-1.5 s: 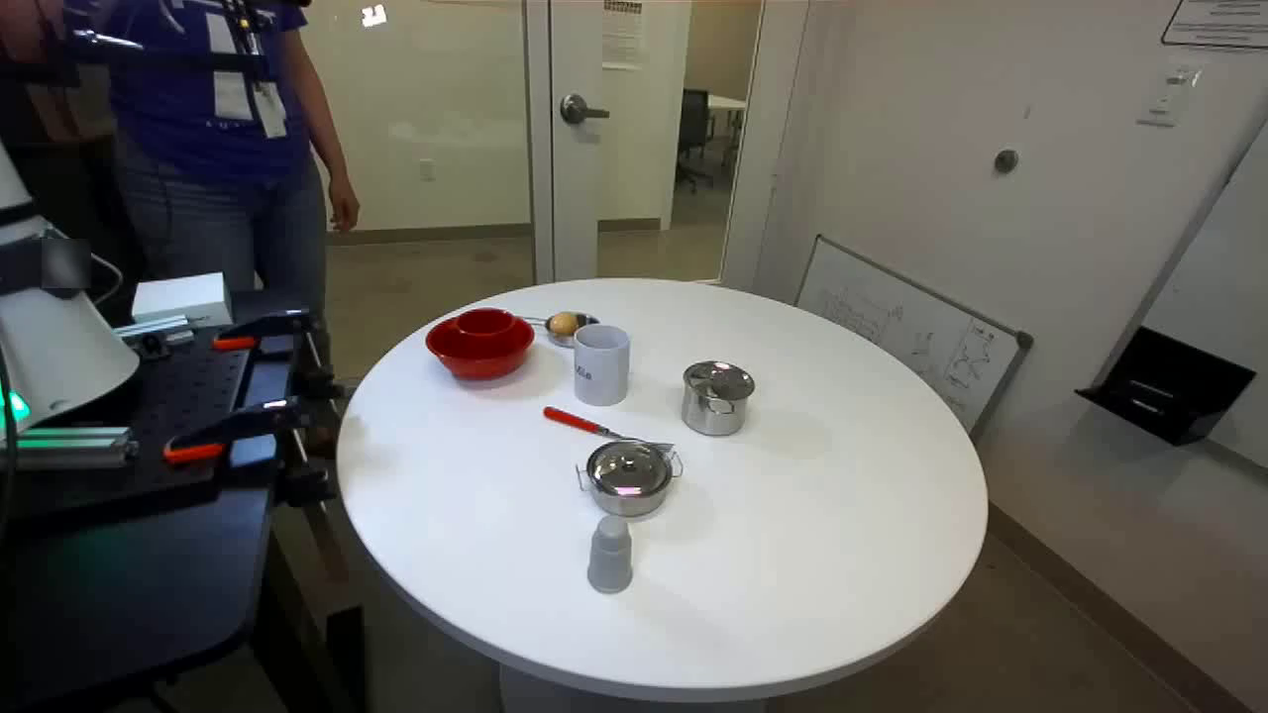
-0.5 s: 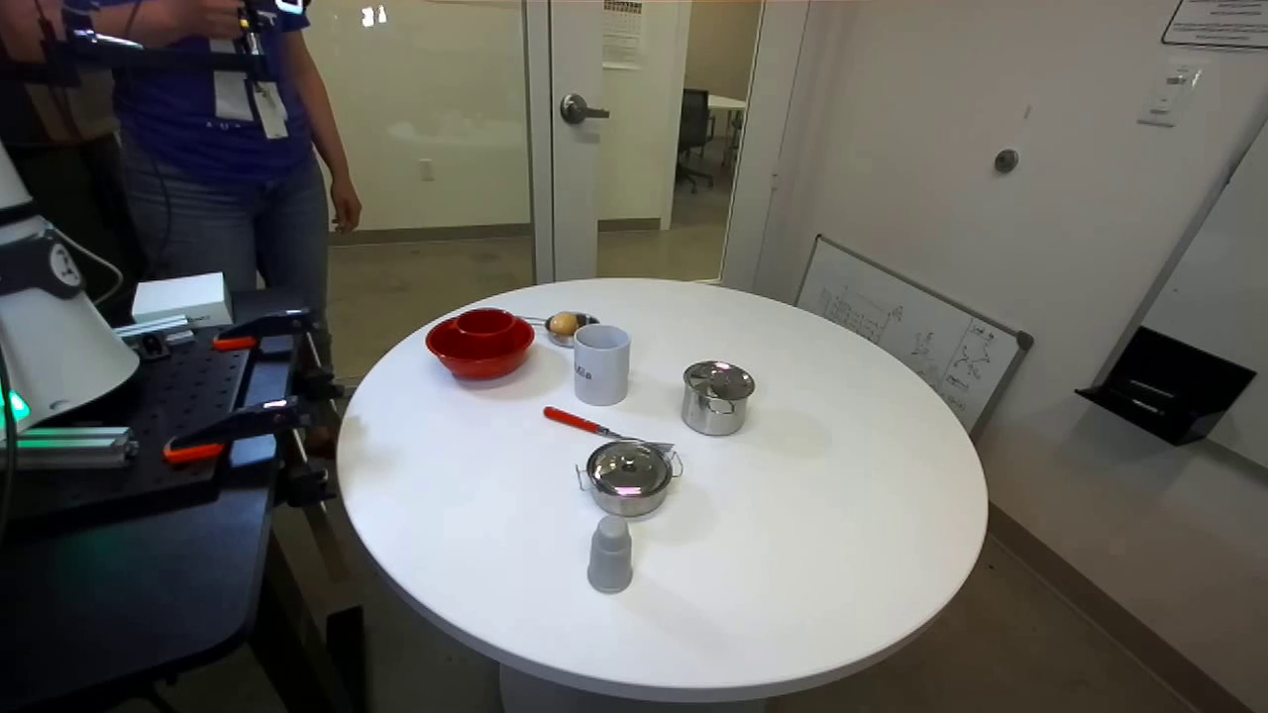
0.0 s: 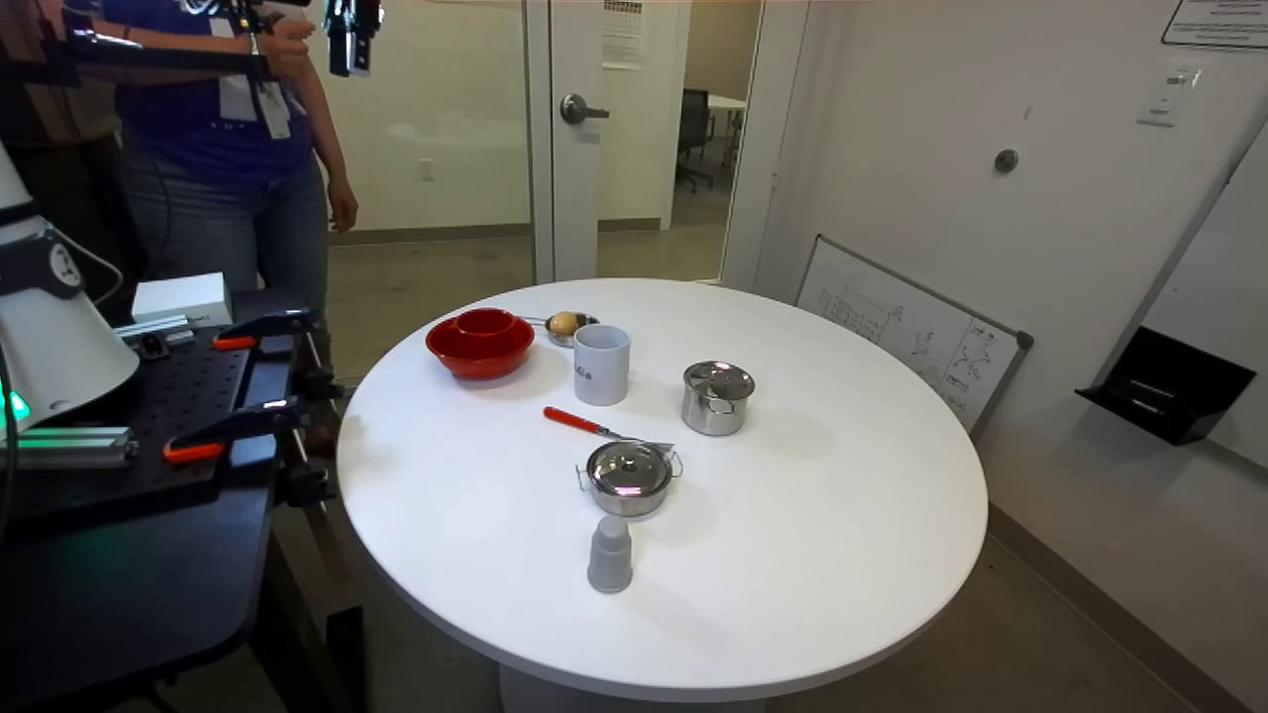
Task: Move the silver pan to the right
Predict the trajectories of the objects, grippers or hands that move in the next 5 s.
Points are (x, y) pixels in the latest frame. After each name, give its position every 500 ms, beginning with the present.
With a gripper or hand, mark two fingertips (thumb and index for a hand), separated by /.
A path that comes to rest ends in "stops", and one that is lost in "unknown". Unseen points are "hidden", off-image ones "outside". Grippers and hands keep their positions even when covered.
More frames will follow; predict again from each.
human hand on the left: (303, 26)/(307, 49) (263, 18)/(268, 39) (222, 10)/(229, 29) (189, 4)/(197, 23) (245, 32)/(256, 57) (247, 38)/(254, 66) (187, 13)/(197, 34) (234, 27)/(244, 50) (255, 53)/(265, 74) (275, 80)/(285, 98) (279, 85)/(282, 108)
gripper: (362, 76)/(344, 77) (430, 121)/(389, 117) (434, 123)/(392, 118) (502, 145)/(452, 146) (565, 202)/(513, 205) (598, 246)/(547, 247) (601, 250)/(551, 251) (605, 259)/(555, 261) (618, 269)/(569, 272) (624, 291)/(577, 295) (629, 306)/(583, 310)

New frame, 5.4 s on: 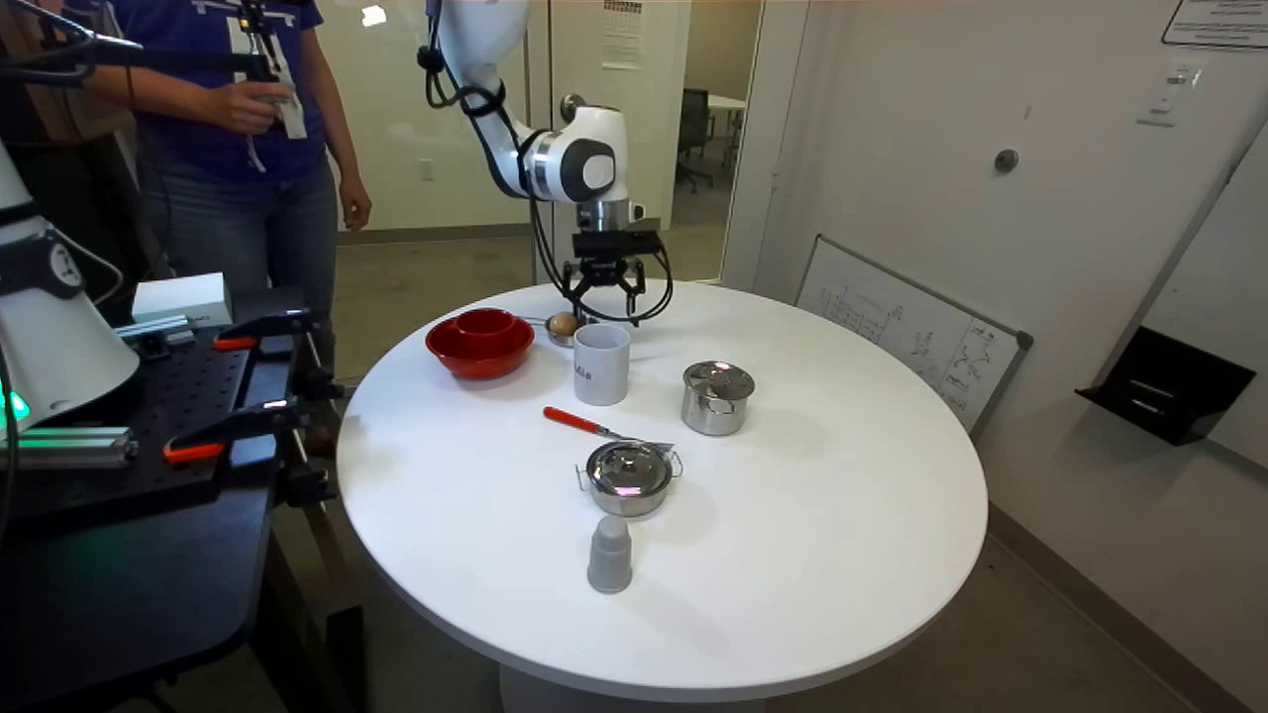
small silver pan: (569, 331) (569, 331) (569, 331) (569, 331) (573, 329) (573, 329) (571, 326) (568, 315) (561, 298) (549, 275) (512, 261)
tan potato: (565, 325) (565, 325) (565, 325) (565, 325) (569, 323) (569, 323) (567, 319) (563, 307) (555, 290) (542, 267) (504, 250)
human hand on the left: (277, 87)/(275, 113) (274, 89)/(268, 115) (267, 93)/(260, 119) (263, 95)/(256, 121) (263, 93)/(258, 117) (263, 93)/(258, 115) (246, 73)/(248, 95) (222, 43)/(232, 66) (202, 18)/(218, 42) outside outside
gripper: (628, 314)/(583, 318) (628, 320)/(586, 323) (621, 327)/(593, 329) (616, 333)/(589, 335) (608, 331)/(604, 332) (607, 331)/(604, 331) (604, 329)/(601, 329) (605, 316)/(601, 316) (593, 305)/(590, 304) (584, 279)/(580, 278) (548, 266)/(545, 265)

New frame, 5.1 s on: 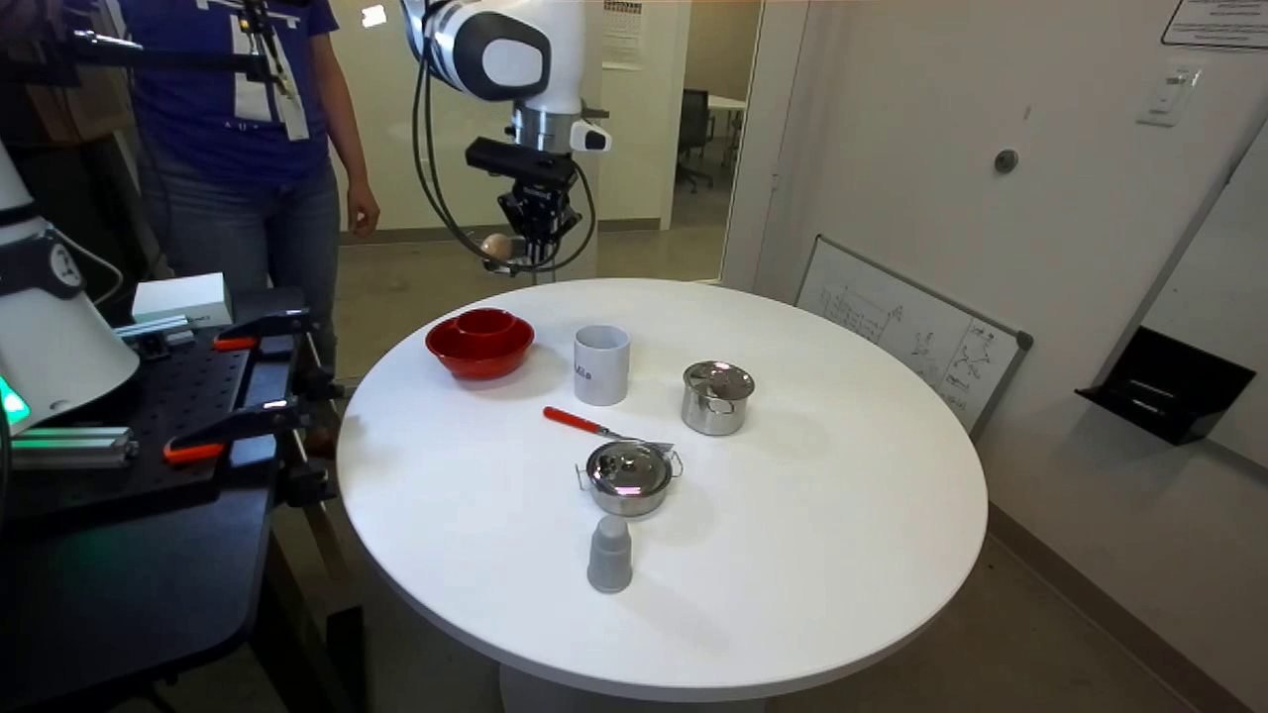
small silver pan: (507, 259) (470, 258) (472, 259) (483, 282) (491, 308) (495, 339) (498, 370) (513, 386) (517, 410) (516, 426) (514, 431)
tan potato: (499, 248) (462, 246) (464, 248) (475, 270) (484, 296) (492, 327) (499, 358) (514, 376) (519, 399) (518, 413) (515, 417)
human hand on the left: outside outside (210, 2)/(226, 16) (157, 13)/(159, 34) (129, 30)/(125, 59) (139, 55)/(141, 92) (150, 80)/(156, 126) (135, 93)/(154, 147) (117, 95)/(136, 154) (120, 98)/(139, 153) (127, 71)/(144, 117)
gripper: (541, 265)/(538, 264) (505, 265)/(502, 264) (505, 268)/(501, 266) (510, 287)/(507, 285) (510, 325)/(508, 322) (491, 361)/(491, 359) (488, 394)/(489, 391) (499, 409)/(500, 406) (502, 425)/(503, 423) (492, 448)/(494, 445) (482, 461)/(500, 439)

